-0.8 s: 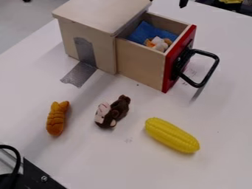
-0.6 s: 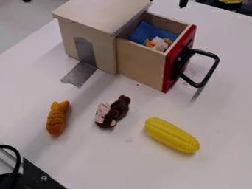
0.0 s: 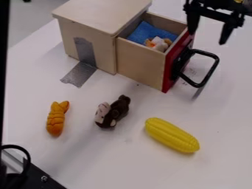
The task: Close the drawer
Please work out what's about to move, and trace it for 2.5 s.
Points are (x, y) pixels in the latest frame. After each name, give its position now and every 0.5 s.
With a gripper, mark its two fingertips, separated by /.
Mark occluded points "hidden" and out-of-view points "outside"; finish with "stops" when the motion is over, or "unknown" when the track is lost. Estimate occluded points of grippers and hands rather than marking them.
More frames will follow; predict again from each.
wooden drawer with red front and black handle: (158, 50) (158, 50) (158, 50) (155, 48) (136, 42) (117, 35)
black robot gripper: (191, 34)/(222, 44) (194, 58)/(223, 69) (198, 77)/(219, 85) (197, 83)/(205, 86) (176, 76)/(184, 79) (156, 67)/(163, 69)

